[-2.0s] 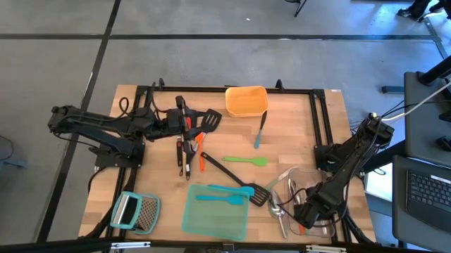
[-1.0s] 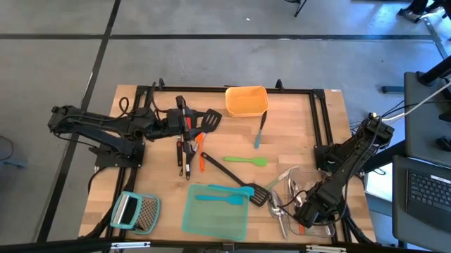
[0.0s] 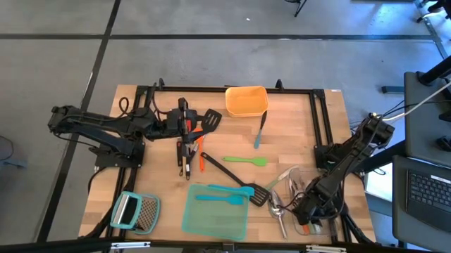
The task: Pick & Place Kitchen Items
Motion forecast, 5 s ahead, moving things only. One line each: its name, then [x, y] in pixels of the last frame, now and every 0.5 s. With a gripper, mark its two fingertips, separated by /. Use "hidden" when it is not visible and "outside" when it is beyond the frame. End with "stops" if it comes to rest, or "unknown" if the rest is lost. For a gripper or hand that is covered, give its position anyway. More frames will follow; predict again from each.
robot's left gripper: [211, 119]/[212, 129] [211, 119]/[212, 129] [212, 119]/[212, 130] [212, 134]/[210, 145] [213, 134]/[211, 144] [219, 128]/[220, 138] [231, 145]/[230, 154] [226, 154]/[226, 164] [228, 167]/[226, 175] [227, 164]/[224, 171] [229, 164]/[225, 171]
robot's right gripper: [323, 226]/[331, 224] [317, 228]/[326, 223] [286, 227]/[293, 221] [245, 181]/[244, 170] [231, 151]/[233, 139] [247, 146]/[243, 135] [253, 154]/[248, 145] [255, 161]/[249, 151] [255, 162]/[249, 153] [255, 163]/[250, 155] [262, 159]/[257, 150]

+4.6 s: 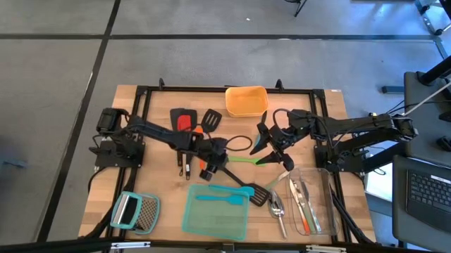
black turner with red dot on handle: [178, 134] [178, 134] [178, 134] [178, 134] [178, 134] [178, 134] [178, 134] [178, 134] [177, 134] [177, 134] [169, 125]
robot's left gripper: [228, 162]/[225, 169] [229, 165]/[226, 171] [229, 163]/[226, 170] [229, 144]/[228, 152] [207, 130]/[210, 136] [188, 123]/[192, 129] [174, 133]/[180, 136] [175, 139]/[182, 142] [173, 143]/[181, 147] [170, 144]/[176, 147] [162, 135]/[165, 138]
robot's right gripper: [255, 164]/[250, 155] [263, 159]/[258, 150] stops

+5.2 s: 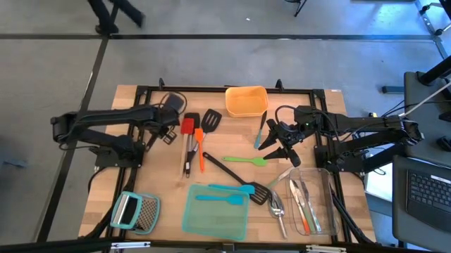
black turner with red dot on handle: [163, 119] [177, 128] [189, 159] [201, 191] [210, 204] [215, 204] stops
robot's left gripper: [158, 128]/[161, 131] [170, 136]/[173, 140] [186, 173]/[186, 178] [191, 202]/[189, 207] [200, 200]/[198, 204] [204, 201]/[202, 205] [206, 201]/[204, 206] [208, 199]/[204, 207] [217, 171]/[215, 181] [202, 125]/[206, 133] [188, 126]/[194, 131]

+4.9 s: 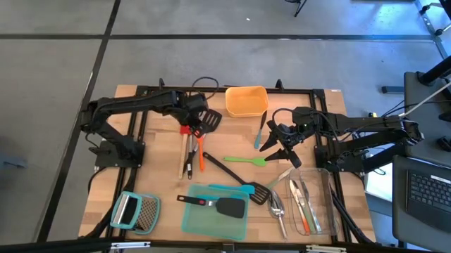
long black turner with steel shaft: [190, 141] [190, 141] [190, 141] [191, 143] [195, 142] [191, 139] [188, 134] [189, 135] [196, 144] [203, 153] [204, 173]
robot's left gripper: [192, 123]/[198, 128] [186, 138]/[192, 142] [188, 143]/[194, 147] [188, 149]/[194, 152] [189, 149]/[192, 151] [186, 145]/[188, 147] [181, 143]/[182, 144] [178, 133]/[180, 135] [181, 132]/[182, 134] [195, 155]/[196, 158] [196, 192]/[196, 195]

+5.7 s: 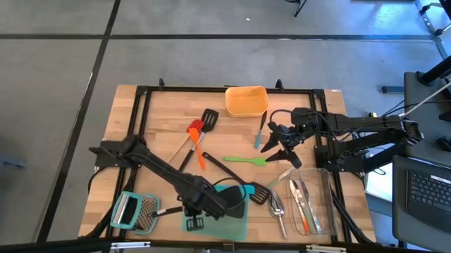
long black turner with steel shaft: [204, 204] [203, 215] [203, 221] stops
robot's left gripper: [190, 205]/[190, 209] [186, 208]/[186, 212] [196, 225]/[196, 228] [198, 221]/[197, 224] [198, 220]/[198, 223] [198, 218]/[198, 221] [193, 216]/[193, 221] [201, 213]/[201, 223] [219, 214]/[220, 221] [229, 218]/[229, 218] [239, 223]/[239, 223]
robot's right gripper: [265, 161]/[261, 153] [268, 170]/[263, 162] [276, 178]/[269, 169] [280, 182]/[272, 173] [284, 189]/[275, 180] [284, 189]/[275, 180] [284, 189]/[275, 180] [284, 189]/[275, 180] [285, 190]/[276, 181] [291, 196]/[281, 188] [301, 201]/[290, 193]

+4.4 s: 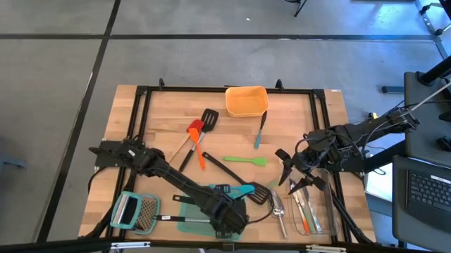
robot's left gripper: [228, 212]/[228, 212] [235, 222]/[235, 222] [246, 220]/[246, 220] [236, 204]/[236, 204] [238, 183]/[238, 183] [231, 172]/[231, 172] [224, 156]/[224, 156] [226, 160]/[223, 165] [228, 163]/[223, 173] [230, 166]/[225, 174] [228, 163]/[223, 171]
robot's right gripper: [289, 195]/[279, 186] [300, 200]/[289, 192] [301, 202]/[290, 194] [301, 202]/[290, 194] [286, 190]/[279, 180] [281, 185]/[274, 175] [267, 162]/[264, 152] [261, 151]/[259, 141] [261, 147]/[259, 137] stops

